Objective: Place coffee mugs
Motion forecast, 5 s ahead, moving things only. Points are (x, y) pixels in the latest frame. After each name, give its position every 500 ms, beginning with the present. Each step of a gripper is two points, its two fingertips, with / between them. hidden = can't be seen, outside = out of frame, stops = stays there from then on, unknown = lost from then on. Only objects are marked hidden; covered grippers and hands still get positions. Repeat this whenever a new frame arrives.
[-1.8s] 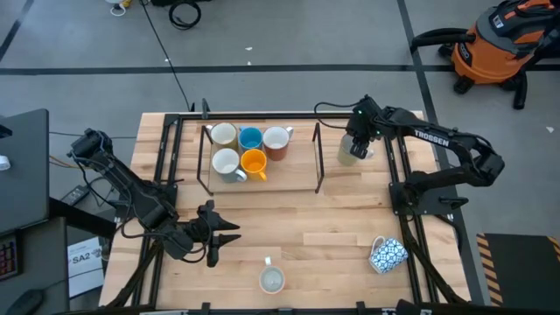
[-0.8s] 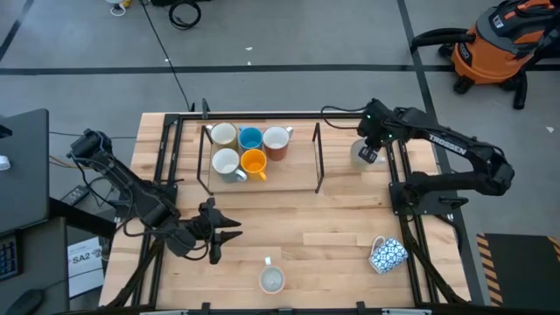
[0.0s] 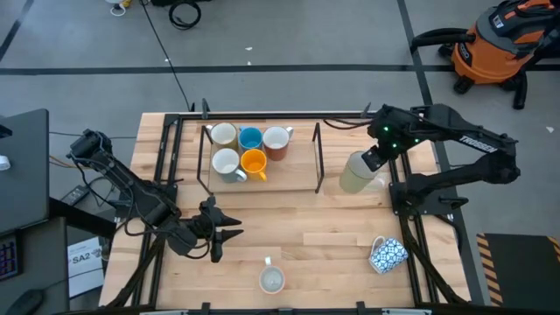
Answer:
light green mug: (359, 172) (330, 195) (301, 201) (289, 178) (286, 171) (283, 169) (281, 164) stops
robot's right gripper: (367, 162)/(368, 161) (342, 183)/(343, 182) (307, 189)/(308, 188) (298, 162)/(299, 160) (293, 161)/(294, 159) (288, 159)/(289, 157) (288, 153)/(289, 151) (288, 153)/(289, 152) (290, 156)/(291, 155) (286, 157)/(289, 156) (285, 158)/(289, 156)

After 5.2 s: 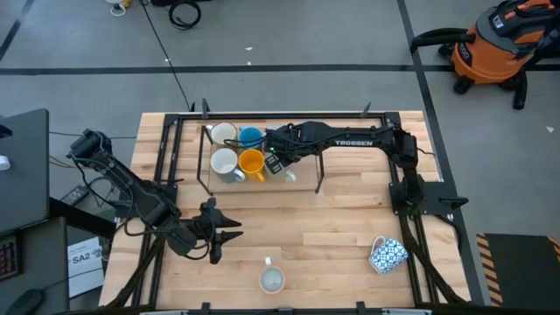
tan mug with white handle: (272, 278) (272, 278) (272, 278) (272, 278) (272, 278) (272, 278) (272, 278) (272, 278) (275, 275) (278, 269) (285, 262)
robot's left gripper: (242, 225)/(243, 232) (242, 225)/(243, 232) (242, 225)/(243, 232) (246, 225)/(247, 231) (256, 214)/(257, 221) (284, 232)/(285, 241) (285, 254)/(287, 261) (259, 272)/(264, 275) (259, 277)/(265, 280) (265, 271)/(267, 271) (278, 256)/(278, 256)
robot's right gripper: (283, 158)/(288, 155) (283, 156)/(288, 153) (286, 151)/(291, 147) (301, 173)/(304, 166) (334, 200)/(334, 191) (348, 212)/(347, 203) (353, 228)/(352, 220) (355, 229)/(353, 221) (352, 236)/(349, 228) stops

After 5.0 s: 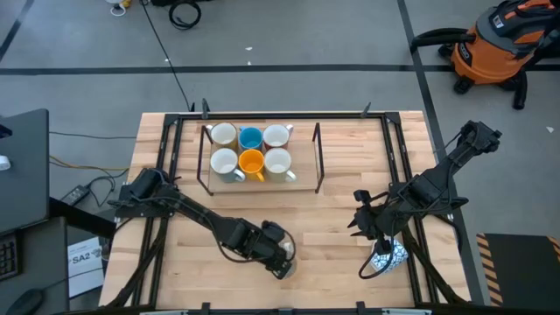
tan mug with white handle: (285, 262) (307, 251) (312, 180) (307, 141) (302, 124) (301, 129) (299, 135) (300, 138) (300, 141) stops
robot's left gripper: (278, 256)/(278, 256) (300, 240)/(300, 240) (306, 171)/(306, 171) (294, 121)/(294, 121) (292, 119)/(292, 119) (293, 123)/(293, 123) (293, 128)/(293, 128) (295, 133)/(295, 133) stops
robot's right gripper: (352, 236)/(349, 228) (357, 230)/(354, 223) (367, 208)/(364, 200) (371, 205)/(368, 196) (366, 194)/(364, 186) stops

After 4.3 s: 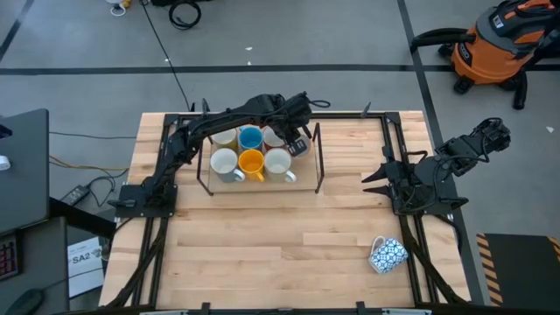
robot's left gripper: (295, 138)/(295, 138) (294, 137)/(294, 137) (300, 134)/(300, 134) (297, 140)/(297, 140) (297, 139)/(297, 140) (297, 139)/(298, 141) (299, 134)/(302, 139) (302, 137)/(304, 142) (304, 143)/(306, 148) (307, 147)/(307, 153) (307, 150)/(308, 156)

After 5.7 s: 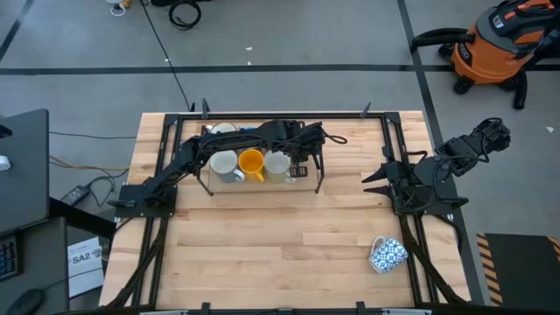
robot's left gripper: (303, 152)/(303, 153) (303, 151)/(303, 153) (303, 150)/(303, 155) (304, 154)/(304, 160) (291, 196)/(291, 202) (271, 201)/(272, 208) (253, 186)/(255, 193) (249, 195)/(250, 202) (255, 207)/(255, 213) stops
robot's right gripper: (364, 191)/(362, 183) (364, 191)/(362, 183) (364, 191)/(362, 183) (364, 191)/(362, 183) (369, 200)/(366, 193) (384, 205)/(382, 198) (390, 207)/(389, 201) (398, 207)/(399, 202) (400, 226)/(402, 221) (402, 233)/(404, 228) (402, 235)/(404, 230)

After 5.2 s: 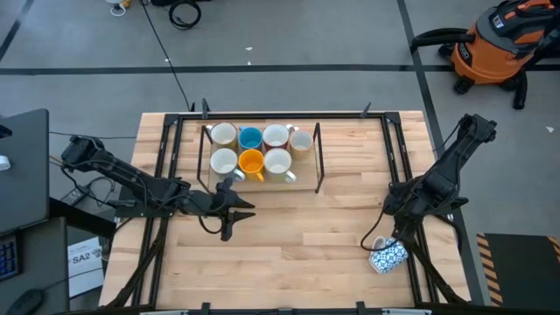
blue and white patterned mug: (388, 255) (388, 255) (387, 256) (385, 258) (383, 261) (382, 260) (382, 262) (382, 265) (384, 266) (388, 269) (377, 266)
robot's right gripper: (401, 237)/(404, 229) (399, 250)/(404, 239) (396, 252)/(401, 241) (393, 257)/(398, 246) (390, 259)/(394, 248) (385, 257)/(390, 245) (383, 261)/(386, 249) (382, 261)/(384, 253) (382, 263)/(383, 256) (382, 263)/(382, 260) (376, 269)/(376, 266)

